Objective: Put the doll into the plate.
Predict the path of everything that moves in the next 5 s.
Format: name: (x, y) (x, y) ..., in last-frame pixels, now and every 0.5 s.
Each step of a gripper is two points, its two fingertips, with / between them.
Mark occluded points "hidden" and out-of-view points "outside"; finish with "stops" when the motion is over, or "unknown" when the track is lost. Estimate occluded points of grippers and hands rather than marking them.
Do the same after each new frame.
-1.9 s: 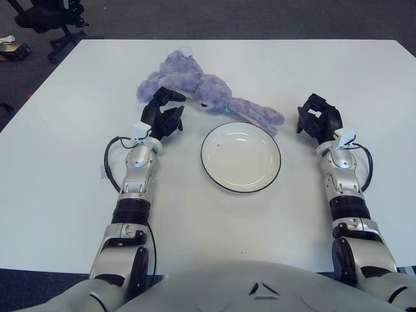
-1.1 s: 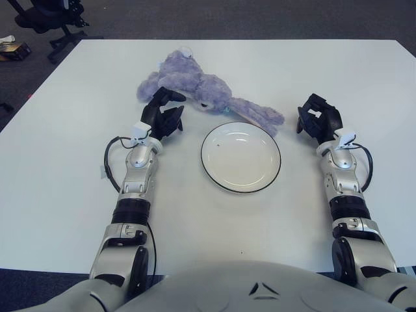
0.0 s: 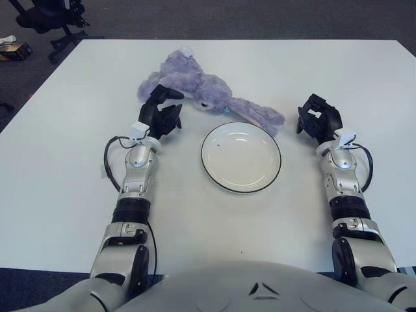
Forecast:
left gripper: (180, 127)/(183, 97) (174, 118)/(173, 86) (165, 99)/(161, 74) (171, 101)/(159, 76) (175, 105)/(159, 79) (175, 110)/(163, 73) (175, 113)/(166, 64) (175, 113)/(165, 58) (173, 108)/(161, 53) (171, 103)/(157, 48) (167, 94)/(149, 40)

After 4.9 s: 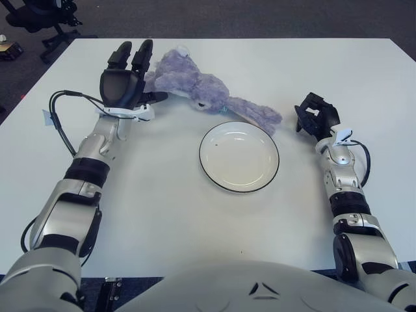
left gripper: (167, 95)/(150, 40) (166, 92)/(147, 38) (165, 93)/(147, 42) (170, 101)/(156, 58) (170, 102)/(160, 60) (167, 101)/(157, 58) (165, 99)/(153, 55) (162, 97)/(149, 53) (162, 95)/(148, 53) (167, 95)/(153, 58) (171, 95)/(160, 63)
right gripper: (298, 131)/(296, 107) (298, 131)/(295, 107) (297, 131)/(294, 107) (297, 131)/(294, 107) (297, 130)/(293, 105) (284, 106)/(284, 86) (268, 77)/(272, 63) (250, 55)/(258, 44) (233, 60)/(241, 47) (226, 68)/(234, 55) (225, 68)/(233, 55)

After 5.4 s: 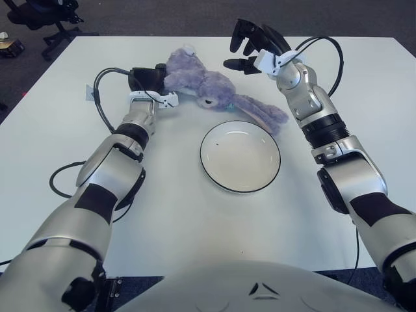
purple plush rabbit doll: (209, 86) (215, 86) (219, 86) (220, 86) (221, 87) (221, 87) (220, 89) (218, 93) (220, 92) (222, 89) (224, 86)
left gripper: (174, 95)/(164, 66) (178, 95)/(170, 68) (180, 95)/(172, 68) (181, 95)/(173, 68) (181, 95)/(174, 68) (181, 95)/(174, 68) (181, 95)/(174, 69) (182, 95)/(174, 70) (184, 95)/(175, 68) (188, 93)/(178, 64) (191, 92)/(180, 61)
right gripper: (224, 64)/(233, 51) (224, 72)/(229, 52) (222, 80)/(227, 50) (224, 88)/(229, 59) (224, 92)/(230, 64) (222, 97)/(224, 69) (222, 105)/(220, 73) (223, 108)/(220, 74) (226, 110)/(224, 77) (228, 108)/(230, 76) (230, 106)/(233, 74)

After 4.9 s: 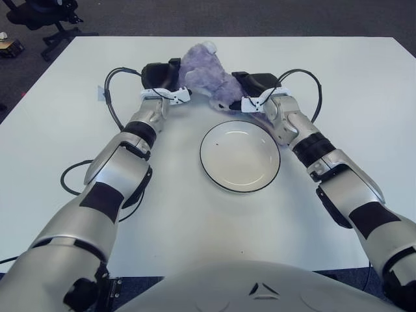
purple plush rabbit doll: (224, 86) (225, 85) (227, 84) (228, 83) (231, 82) (235, 76) (239, 68) (244, 60) (261, 94) (266, 97) (268, 104)
left gripper: (191, 92)/(179, 61) (192, 91)/(181, 60) (193, 90)/(182, 59) (195, 88)/(184, 57) (197, 84)/(187, 55) (196, 78)/(188, 47) (192, 63)/(188, 38) (189, 49)/(187, 29) (158, 64)/(185, 51) (174, 63)/(194, 39) (202, 11)/(208, 6)
right gripper: (229, 107)/(232, 74) (232, 106)/(236, 73) (235, 105)/(239, 73) (239, 104)/(244, 72) (244, 101)/(250, 73) (248, 93)/(256, 70) (260, 83)/(263, 57) (272, 73)/(270, 45) (296, 90)/(274, 62) (313, 97)/(283, 68) (320, 101)/(286, 76)

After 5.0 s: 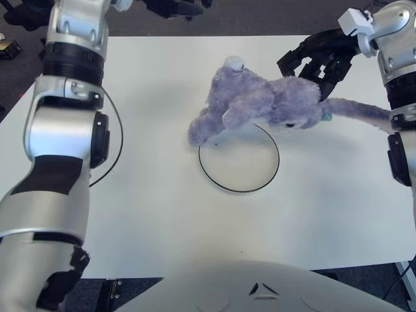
purple plush rabbit doll: (268, 104) (269, 117) (270, 128) stops
left gripper: (202, 11)/(208, 6) (197, 23)/(197, 3) (195, 35)/(193, 0) (200, 53)/(212, 2) (201, 75)/(226, 18) (198, 95)/(232, 50) (199, 97)/(234, 52) (200, 99)/(236, 54) (200, 102)/(236, 59) (200, 106)/(236, 63) (201, 111)/(237, 68)
right gripper: (320, 101)/(286, 76) (314, 103)/(282, 77) (310, 104)/(280, 79) (310, 104)/(281, 82) (311, 104)/(282, 83) (316, 100)/(281, 80) (324, 99)/(281, 78) (324, 99)/(281, 77) (323, 100)/(280, 77) (321, 99)/(280, 75) (321, 97)/(280, 72)

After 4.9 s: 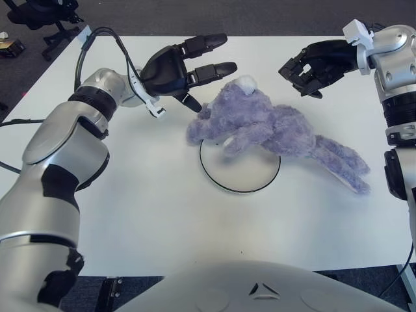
purple plush rabbit doll: (270, 128) (270, 128) (270, 129) (271, 130) (271, 131) (273, 133) (275, 135) (278, 137) (280, 139) stops
white plate with dark rim: (240, 157) (240, 157) (240, 157) (240, 157) (240, 157) (242, 157) (244, 158) (246, 159) stops
left gripper: (200, 110)/(236, 67) (203, 113)/(240, 71) (207, 118)/(244, 76) (208, 122)/(246, 78) (209, 124)/(247, 80) (211, 127)/(249, 85) (213, 130)/(252, 89) (215, 131)/(254, 94) (217, 130)/(256, 99) stops
right gripper: (320, 97)/(280, 72) (321, 97)/(281, 72) (323, 95)/(284, 68) (324, 94)/(286, 65) (327, 93)/(290, 63) (331, 92)/(295, 61) (333, 93)/(299, 60) (333, 94)/(301, 61) stops

